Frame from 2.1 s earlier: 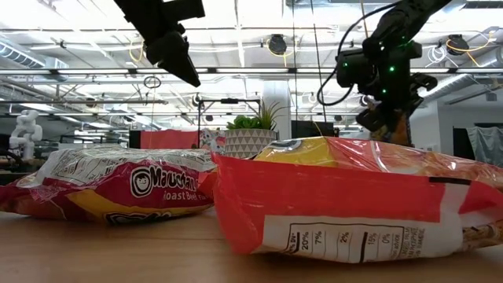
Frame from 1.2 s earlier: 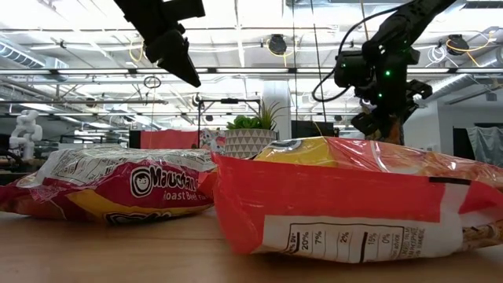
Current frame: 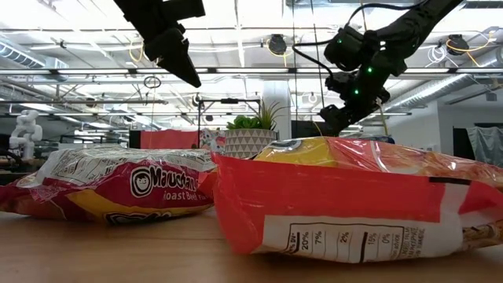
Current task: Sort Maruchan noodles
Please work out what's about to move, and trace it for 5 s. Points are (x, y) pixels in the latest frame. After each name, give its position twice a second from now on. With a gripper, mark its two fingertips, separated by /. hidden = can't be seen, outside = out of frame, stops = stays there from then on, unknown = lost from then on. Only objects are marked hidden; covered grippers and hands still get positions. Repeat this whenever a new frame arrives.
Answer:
robot's left gripper: (199, 80)/(200, 86) (199, 81)/(200, 87) (199, 81)/(200, 87) (199, 81)/(200, 86) (199, 81)/(200, 86) (216, 69)/(218, 71) (218, 67)/(220, 71) (227, 63)/(230, 64) (220, 66)/(222, 66) (220, 51)/(219, 49) (219, 45)/(215, 41)
robot's right gripper: (337, 129)/(353, 120) (345, 123)/(352, 119) (357, 135)/(357, 135) (363, 141)/(363, 141) (353, 125)/(353, 125) (339, 86)/(339, 86) (346, 96)/(346, 96) (372, 129)/(373, 131) (363, 146)/(375, 152) (364, 163)/(379, 166) (362, 179)/(376, 179)

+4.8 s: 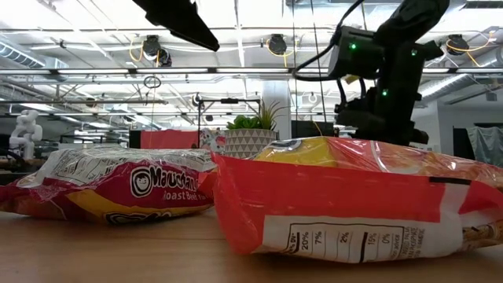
maroon ramen packet: hidden hidden hidden hidden (334, 132) (310, 105) (286, 78) (277, 68) (277, 68) (276, 69) (275, 73)
robot's left gripper: (219, 48)/(216, 45) (219, 45)/(215, 42) (213, 52)/(209, 49) (204, 67)/(200, 65) (213, 58)/(210, 54) (224, 40)/(226, 38) (239, 59)/(245, 69) (238, 66)/(250, 76) (251, 64)/(267, 63) (254, 79)/(275, 82) (259, 78)/(271, 81)
robot's right gripper: (365, 175)/(380, 176) (363, 182)/(376, 181) (361, 179)/(363, 179) (347, 136)/(347, 136) (333, 95)/(333, 95) (315, 55)/(315, 55) (293, 30)/(293, 30) (290, 34)/(290, 34) (289, 33)/(289, 33) (288, 34)/(288, 34) (286, 40)/(286, 40)

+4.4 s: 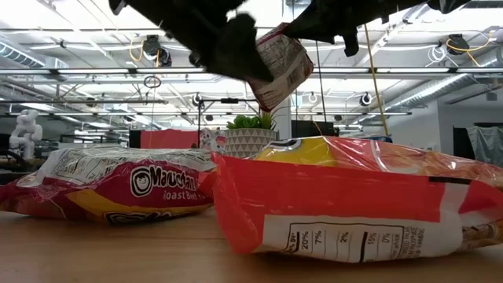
maroon ramen packet: (277, 68) (275, 72) (273, 77) (272, 81) (248, 98) (213, 114) (171, 128) (151, 107) (132, 87) (123, 100) (116, 121)
robot's left gripper: (251, 78)/(272, 79) (259, 77)/(273, 80) (260, 79)/(268, 81) (257, 84)/(264, 88) (240, 99)/(245, 103) (189, 114)/(192, 120) (157, 117)/(162, 123) (145, 99)/(152, 102) (120, 84)/(128, 87) (112, 104)/(119, 109) (112, 121)/(118, 127)
robot's right gripper: (289, 32)/(289, 32) (286, 40)/(286, 40) (286, 41)/(286, 41) (288, 32)/(291, 35) outside/(316, 5) outside outside outside outside outside outside

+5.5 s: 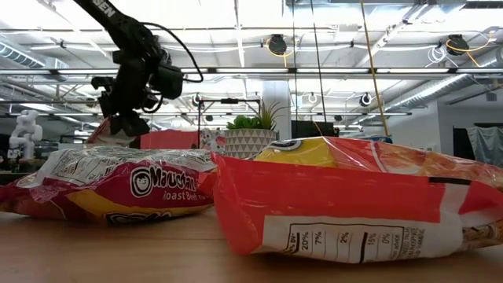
maroon ramen packet: (109, 143) (107, 152) (106, 156) hidden hidden hidden hidden hidden hidden hidden hidden
robot's left gripper: (108, 124)/(113, 132) (105, 136)/(110, 144) (106, 136)/(115, 152) (122, 117)/(135, 130) (146, 95)/(159, 101) (165, 80)/(177, 77) (185, 93)/(189, 79) (148, 87)/(133, 57) (69, 120)/(10, 90) outside (31, 151)/outside
robot's right gripper: outside outside outside outside outside outside (311, 18)/(315, 38) outside/(255, 27) (201, 24)/(217, 53) (224, 1)/(241, 32) outside/(251, 10)

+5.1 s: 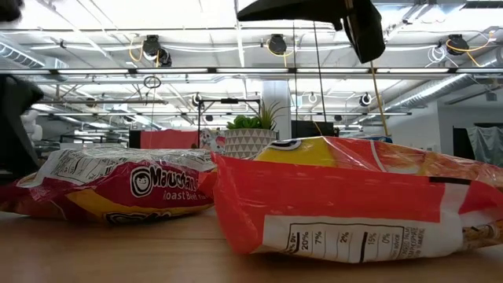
maroon roast beef ramen packet: (112, 186) (140, 184) (193, 179) (204, 149) (210, 122) (196, 114) (182, 105) (160, 116) (148, 123) (139, 128) (132, 135)
bright red ramen packet: (365, 200) (363, 201) (350, 204) stops
robot's left gripper: (41, 174)/outside (100, 208)/(56, 228) (153, 196)/(148, 199) (204, 109)/(203, 108) (208, 98)/(208, 98) (194, 90)/(194, 90) (178, 71)/(179, 71) (157, 91)/(158, 91) (141, 100)/(142, 101) (139, 101)/(140, 102) (124, 116)/(124, 117)
robot's right gripper: outside/(250, 9) outside outside outside outside (270, 27)/(273, 24) (290, 48)/(291, 44) (294, 53)/(294, 49) stops

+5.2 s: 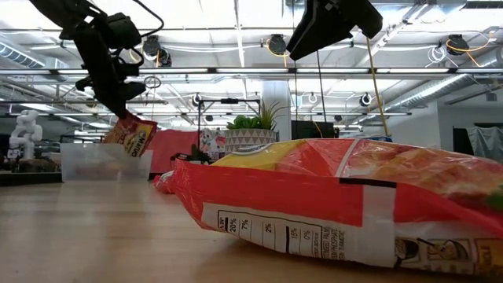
maroon roast beef ramen packet: (130, 138) (135, 125) (134, 134) (130, 145) (122, 152) (116, 153) (112, 153) (111, 153) (108, 156) stops
robot's left gripper: (122, 117)/(123, 118) (132, 102)/(133, 102) (130, 112)/(131, 113) (123, 131)/(124, 131) (103, 141)/(104, 141) (93, 144)/(96, 145) (94, 127)/(103, 128) (134, 122)/(143, 123) (114, 140)/(124, 143) (116, 133)/(125, 137) (126, 137)/(134, 139)
robot's right gripper: (295, 54)/(293, 49) (291, 52)/(289, 46) (290, 52)/(289, 47) (290, 51)/(289, 46) (290, 51)/(289, 47) (290, 51)/(289, 46) (290, 51)/(289, 46) (283, 46)/(283, 41) (284, 46)/(284, 42) (283, 46)/(284, 43) (289, 68)/(288, 63)

